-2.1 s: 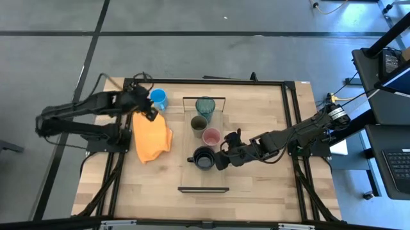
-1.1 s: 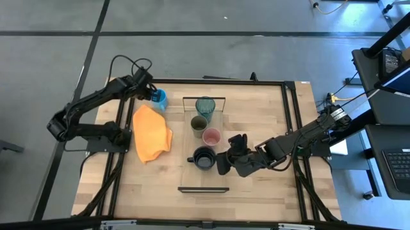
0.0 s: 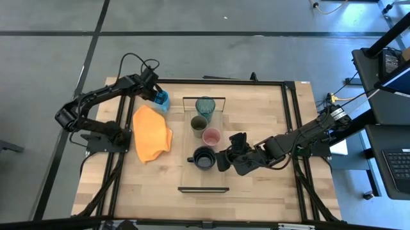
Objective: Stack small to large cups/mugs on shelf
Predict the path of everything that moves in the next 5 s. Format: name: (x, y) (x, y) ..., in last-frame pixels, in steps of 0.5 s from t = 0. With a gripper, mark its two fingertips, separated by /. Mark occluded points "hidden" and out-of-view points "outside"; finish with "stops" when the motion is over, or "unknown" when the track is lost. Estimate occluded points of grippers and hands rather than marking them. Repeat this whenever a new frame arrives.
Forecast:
blue mug: (161, 102) (160, 103) (156, 115) (152, 135) (152, 156) (156, 172) (159, 178) stops
robot's left gripper: (154, 96)/(155, 96) (155, 95)/(155, 95) (152, 98)/(152, 98) (147, 126)/(147, 126) (155, 145)/(155, 145) (156, 162)/(156, 162) (163, 169)/(163, 170) (165, 165)/(164, 168) (155, 162)/(156, 165) (150, 165)/(152, 167) (149, 174)/(152, 175)
robot's right gripper: (216, 155)/(220, 153) (216, 155)/(220, 153) (216, 154)/(220, 153) (216, 153)/(220, 152) (216, 154)/(220, 153) (217, 155)/(221, 154) (217, 156)/(221, 155) (218, 158)/(222, 156) (218, 158)/(222, 156) (221, 160)/(224, 157) (223, 158)/(227, 156)

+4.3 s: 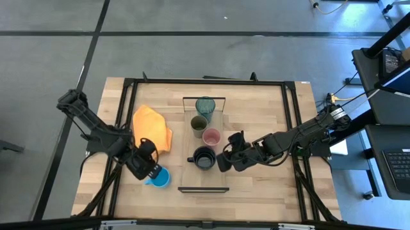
blue mug: (160, 178) (160, 178) (160, 178) (161, 178) (162, 175) (170, 169) (182, 168) (192, 173) (199, 177) stops
robot's left gripper: (153, 166)/(155, 167) (151, 171)/(153, 172) (149, 176)/(152, 177) (151, 176)/(153, 176) (153, 173)/(153, 173) (161, 164)/(161, 164) (173, 162)/(173, 162) (183, 167)/(183, 167) (191, 173)/(191, 173) stops
robot's right gripper: (218, 157)/(222, 156) (223, 159)/(227, 156) (223, 158)/(227, 156) (223, 158)/(227, 156) (224, 159)/(227, 156) (224, 158)/(227, 156) (224, 158)/(227, 156) (225, 158)/(229, 155) (226, 153)/(229, 150) (235, 133)/(239, 130) (240, 127)/(244, 124)

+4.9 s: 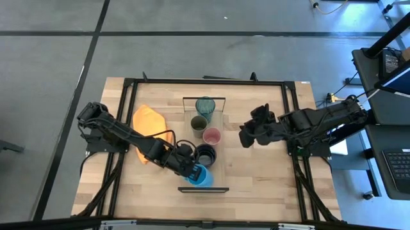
robot's left gripper: (192, 172)/(192, 172) (196, 176)/(196, 176) (196, 175)/(196, 175) (195, 174)/(195, 175) (196, 176)/(196, 176) (196, 173)/(198, 174) (197, 172)/(200, 173) (195, 163)/(197, 164) (186, 145)/(187, 147) (178, 138)/(177, 142) (160, 147)/(158, 151)
robot's right gripper: (240, 127)/(244, 125) (240, 126)/(244, 123) (241, 125)/(245, 122) (241, 125)/(245, 122) (243, 125)/(247, 122) (244, 125)/(248, 123) (245, 125)/(249, 123) (245, 126)/(249, 123) (243, 140)/(246, 137) (227, 143)/(224, 137) (208, 157)/(205, 150)

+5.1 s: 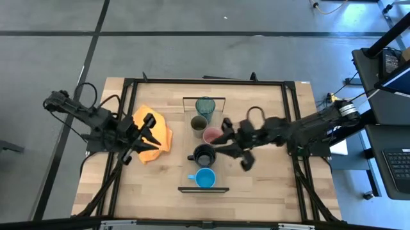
robot's left gripper: (159, 146)/(157, 149) (156, 122)/(155, 125) (146, 112)/(146, 114) (154, 119)/(154, 121) (159, 125)/(159, 127) (156, 118)/(157, 120) (155, 116)/(156, 118) (157, 134)/(157, 136) (157, 122)/(158, 124) stops
robot's right gripper: (211, 152)/(208, 146) (240, 129)/(238, 124) (257, 114)/(257, 110) (258, 123)/(257, 119) (255, 128)/(254, 124) (258, 119)/(258, 116) stops

